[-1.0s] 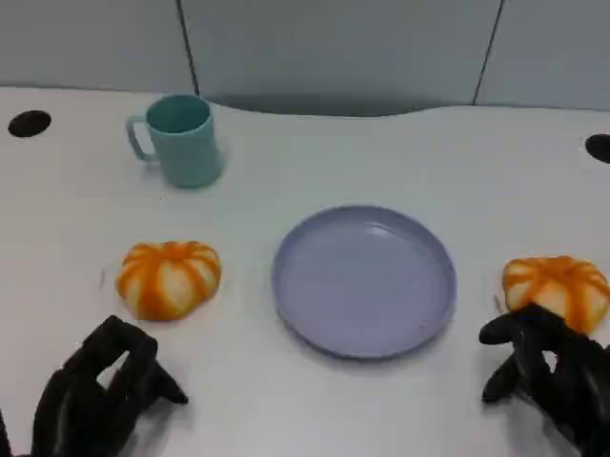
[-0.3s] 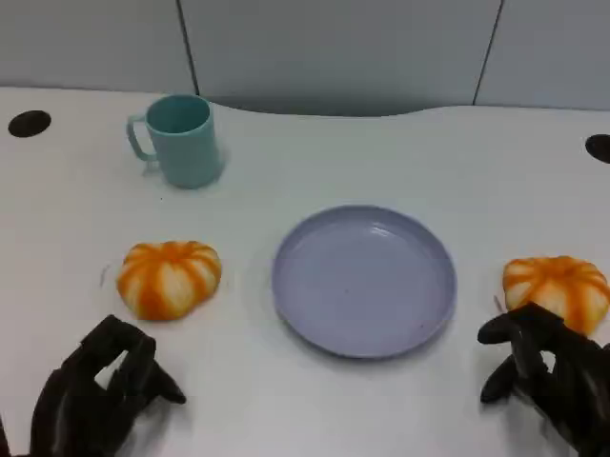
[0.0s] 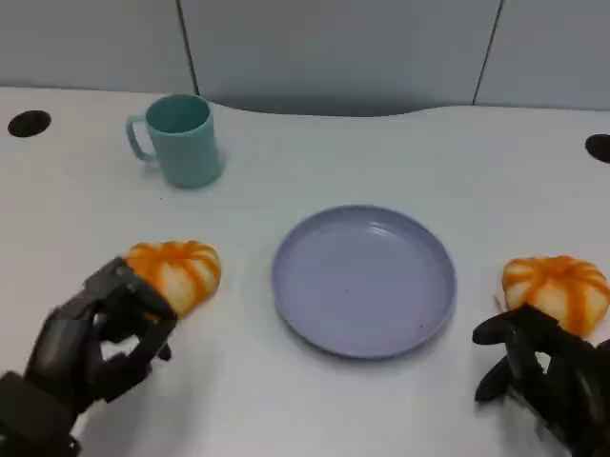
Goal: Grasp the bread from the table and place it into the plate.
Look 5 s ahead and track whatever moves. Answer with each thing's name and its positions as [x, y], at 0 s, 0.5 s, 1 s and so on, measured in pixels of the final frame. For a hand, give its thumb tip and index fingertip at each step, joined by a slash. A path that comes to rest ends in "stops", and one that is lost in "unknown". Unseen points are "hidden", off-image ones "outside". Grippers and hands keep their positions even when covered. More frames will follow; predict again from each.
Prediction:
orange striped bread: [170, 280] [170, 280] [170, 280] [168, 280] [165, 269] [159, 251] [240, 160] [340, 188] [348, 237] [349, 275] [345, 288]
left robot hand: [168, 357]/[172, 322] [170, 321]/[203, 243] [172, 309]/[206, 217] [179, 320]/[202, 241] [177, 308]/[201, 246] [179, 286]/[188, 240] [262, 187]/[260, 136] [342, 225]/[359, 178] [347, 272]/[374, 233] [350, 274]/[410, 193] [318, 254]/[345, 161]
right robot hand: [478, 398]/[475, 338] [472, 399]/[468, 338] [470, 400]/[467, 339] [471, 405]/[468, 344] [472, 410]/[469, 347] [470, 410]/[468, 348] [466, 410]/[464, 348] [466, 410]/[463, 348] [463, 410]/[460, 348] stops

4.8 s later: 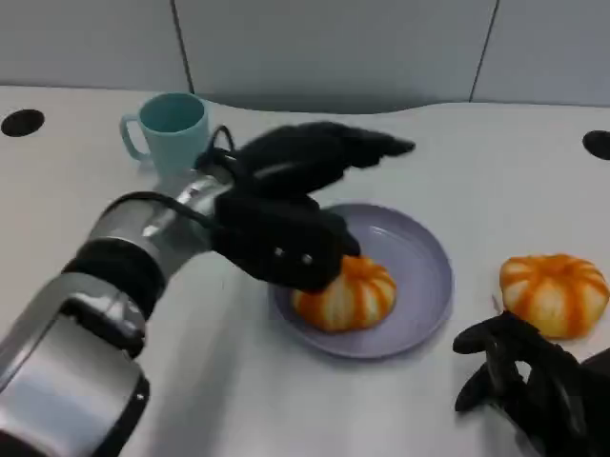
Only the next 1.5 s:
left robot hand: [358, 253]/[414, 147] [258, 256]/[243, 183] [212, 317]/[172, 267] [192, 383]/[145, 347]
right robot hand: [457, 409]/[455, 348] [463, 409]/[459, 348] [468, 410]/[465, 348] [473, 410]/[470, 348]

